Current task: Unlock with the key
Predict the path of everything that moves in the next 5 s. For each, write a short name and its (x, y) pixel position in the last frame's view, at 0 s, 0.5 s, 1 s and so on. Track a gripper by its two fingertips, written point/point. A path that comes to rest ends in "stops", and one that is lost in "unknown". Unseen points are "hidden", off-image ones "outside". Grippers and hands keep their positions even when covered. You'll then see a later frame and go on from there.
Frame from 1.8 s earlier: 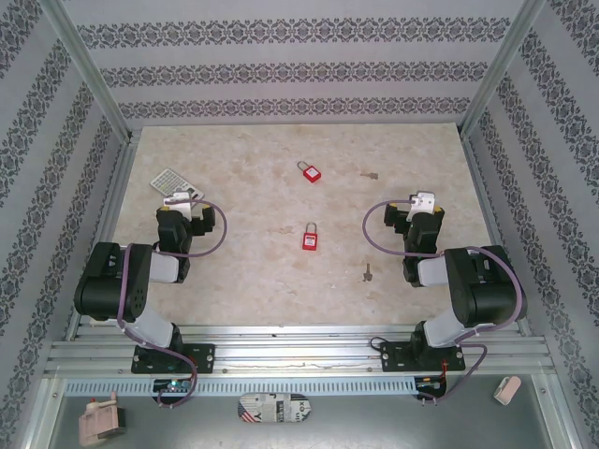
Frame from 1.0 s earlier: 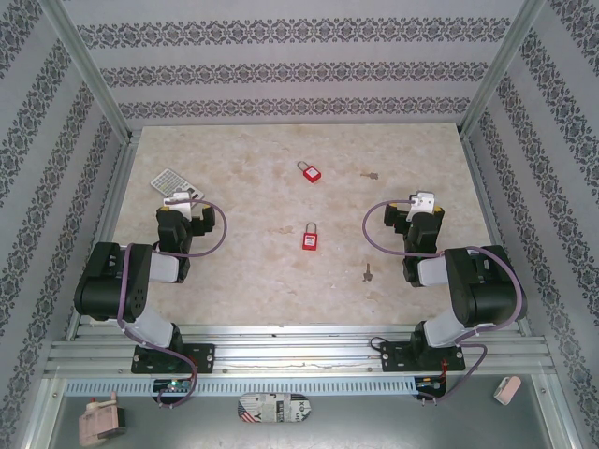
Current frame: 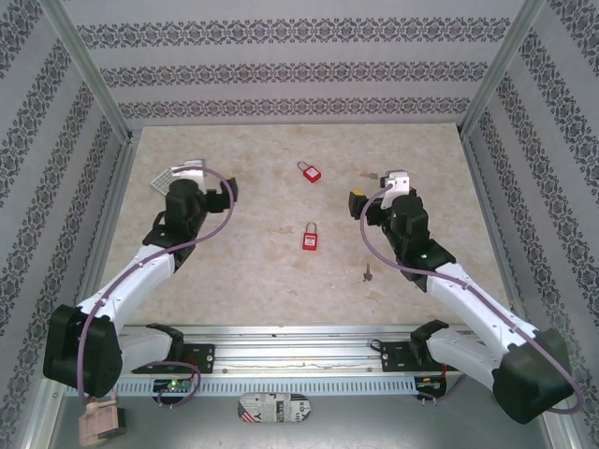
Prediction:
small metal key: (368, 273) (368, 273) hidden hidden hidden hidden (366, 248) (361, 239) (352, 233) (344, 239) (340, 244)
robot's left gripper: (194, 182)/(228, 180) (256, 218)/(288, 220) (260, 226)/(290, 229) (257, 228)/(288, 230) (256, 229)/(287, 232) (255, 230)/(286, 232) (284, 235)/(311, 234) (319, 244)/(331, 227) (344, 248)/(347, 225) (347, 242)/(345, 218) (346, 235)/(345, 217)
robot's right gripper: (358, 190)/(393, 188) (364, 260)/(389, 265) (367, 275)/(382, 282) (363, 276)/(375, 281) (363, 276)/(373, 281) (368, 278)/(369, 279) (370, 261)/(370, 261) (365, 231)/(365, 231) (351, 222)/(352, 222) (341, 230)/(342, 230) (342, 240)/(343, 240)

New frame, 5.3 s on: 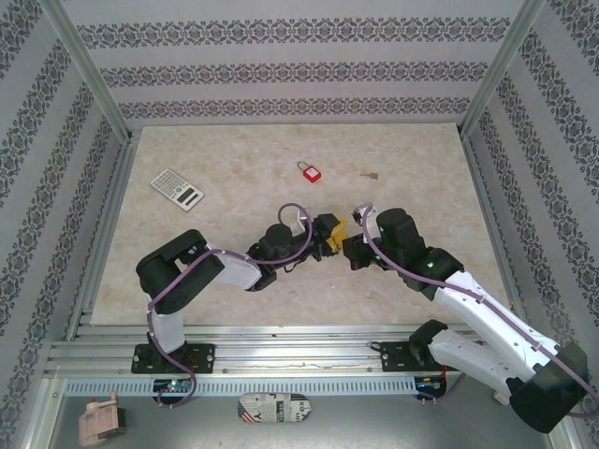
small metal key: (340, 243) (336, 239) (333, 234) (329, 232) (327, 232) (330, 224) (332, 225) (340, 232) (348, 240) (355, 248) (356, 250)
robot's left gripper: (345, 232)/(345, 221) (342, 229)/(342, 228) (333, 229)/(333, 228) (328, 218)/(328, 218) (331, 212)/(331, 212) (333, 207)/(334, 207) (334, 207)/(334, 207) (315, 218)/(335, 211) (293, 233)/(315, 236) (301, 236)/(321, 240) (304, 239)/(318, 242)
robot's right gripper: (342, 243)/(343, 243) (345, 241)/(345, 241) (354, 238)/(355, 238) (341, 243)/(358, 242) (328, 231)/(337, 235) (327, 229)/(331, 231) (329, 230)/(330, 230) (334, 232)/(334, 233) (355, 248)/(356, 248) stops

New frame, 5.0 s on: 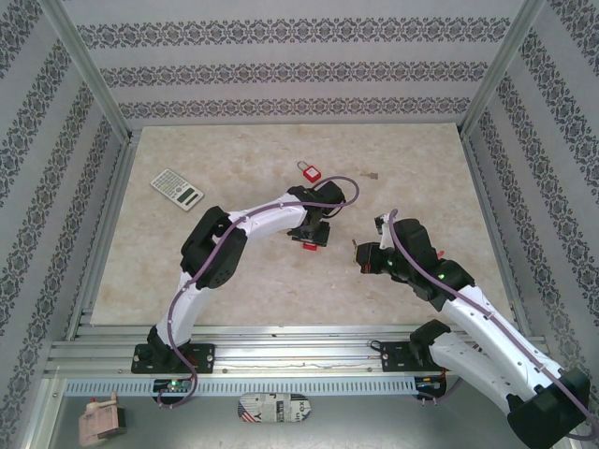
red padlock: (311, 238) (312, 238) (302, 227) (305, 200) (290, 194) (279, 203) (278, 206) stops
small metal key: (356, 250) (355, 251) (342, 246) (326, 237) (312, 231) (299, 229) (295, 228) stops
robot's left gripper: (304, 239)/(318, 242) (306, 238)/(316, 240) (299, 228)/(307, 224) (304, 201)/(305, 194) (284, 205)/(284, 196) (277, 210)/(277, 201) (276, 212)/(276, 204) stops
robot's right gripper: (356, 252)/(357, 252) (356, 252)/(356, 252) (342, 248)/(343, 247) (329, 241)/(330, 240) (313, 228)/(314, 228) (299, 233)/(299, 232) (296, 232)/(296, 231) stops

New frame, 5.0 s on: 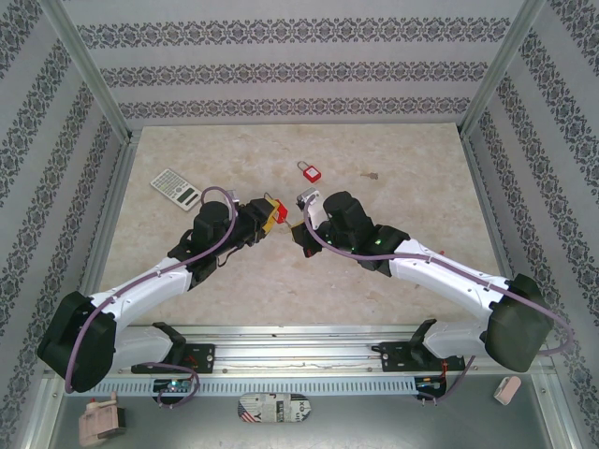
red padlock: (277, 209) (278, 210) (281, 209) (284, 208) (286, 208) (288, 206) (289, 203) (289, 204) (289, 205) (289, 203) (288, 199)
small metal key: (290, 226) (290, 225) (293, 225) (295, 225) (298, 224) (299, 222) (300, 219) (300, 220) (299, 222) (298, 221) (294, 221)
robot's left gripper: (275, 214)/(277, 206) (276, 215)/(278, 207) (276, 214)/(280, 206) (279, 214)/(283, 207) (283, 213)/(288, 207) (286, 213)/(291, 207) (287, 208)/(291, 201) (287, 209)/(291, 202) (286, 211)/(292, 204) (285, 208)/(291, 202) (284, 206)/(292, 201)
robot's right gripper: (291, 230)/(292, 229) (292, 228)/(293, 227) (292, 227)/(293, 226) (294, 227)/(295, 227) (297, 227)/(298, 226) (299, 226)/(300, 226) (301, 220)/(301, 220) (300, 222)/(301, 222) (299, 225)/(299, 225) (298, 222)/(299, 222) (294, 223)/(295, 223)

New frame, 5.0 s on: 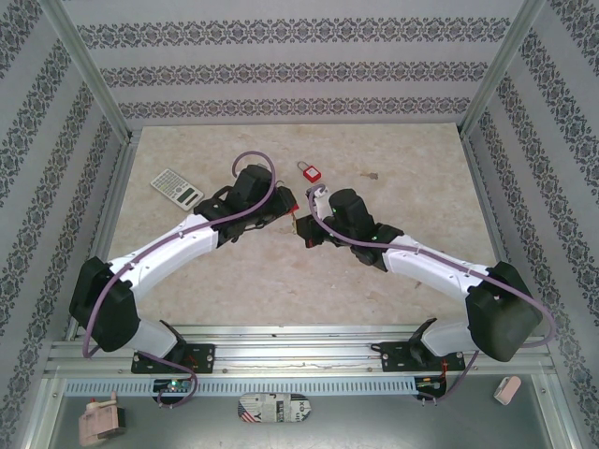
red padlock: (288, 199) (289, 201) (292, 203) (296, 206) (298, 204) (302, 202) (305, 205) (306, 208) (305, 211) (304, 215) (302, 217)
small metal key: (294, 221) (293, 222) (296, 224) (299, 226) (300, 224) (304, 221) (307, 224) (308, 226) (307, 228) (305, 231) (303, 234)
robot's left gripper: (284, 206)/(292, 201) (285, 203)/(294, 200) (287, 206)/(297, 204) (292, 209)/(301, 207) (293, 208)/(303, 206) (299, 207)/(308, 204) (301, 210)/(310, 208) (300, 213)/(309, 210) (299, 215)/(308, 213) (297, 218)/(306, 216) (296, 220)/(305, 218)
robot's right gripper: (294, 223)/(295, 223) (294, 220)/(294, 220) (297, 223)/(298, 223) (300, 225)/(300, 225) (302, 223)/(302, 223) (305, 218)/(306, 218) (307, 222)/(309, 221) (302, 225)/(309, 223) (303, 228)/(309, 226) (304, 230)/(311, 228) (304, 233)/(310, 231)

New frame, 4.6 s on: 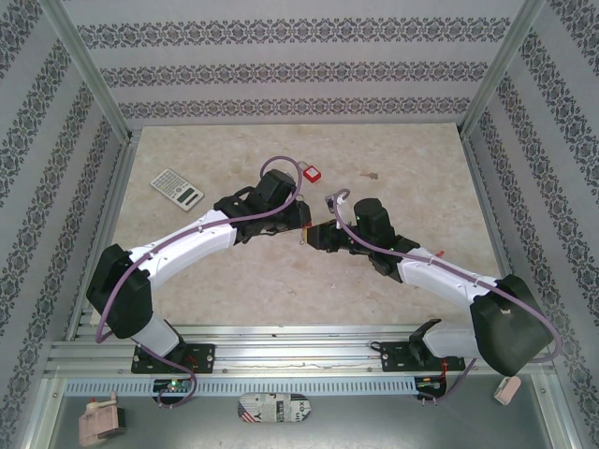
red padlock: (303, 215) (302, 218) (301, 220) (300, 221) (300, 219) (302, 218) (303, 216) (307, 217) (308, 209) (304, 189) (299, 168)
small metal key: (304, 232) (302, 235) (301, 238) (300, 239) (300, 239) (302, 236) (304, 234) (308, 235) (311, 226) (310, 207) (306, 186)
robot's left gripper: (297, 219)/(306, 217) (295, 221)/(305, 219) (294, 224)/(303, 222) (293, 225)/(302, 223) (294, 224)/(303, 222) (294, 224)/(303, 222) (297, 222)/(306, 219) (301, 224)/(309, 221) (305, 214)/(313, 211) (302, 196)/(306, 195) (296, 173)/(298, 175)
robot's right gripper: (304, 231)/(311, 229) (304, 233)/(311, 231) (306, 236)/(313, 233) (302, 242)/(308, 240) (301, 242)/(303, 241) (301, 241)/(302, 241) (304, 235)/(305, 234) (308, 234)/(308, 234) (312, 225)/(312, 225) (311, 207)/(311, 207) (306, 185)/(307, 185)

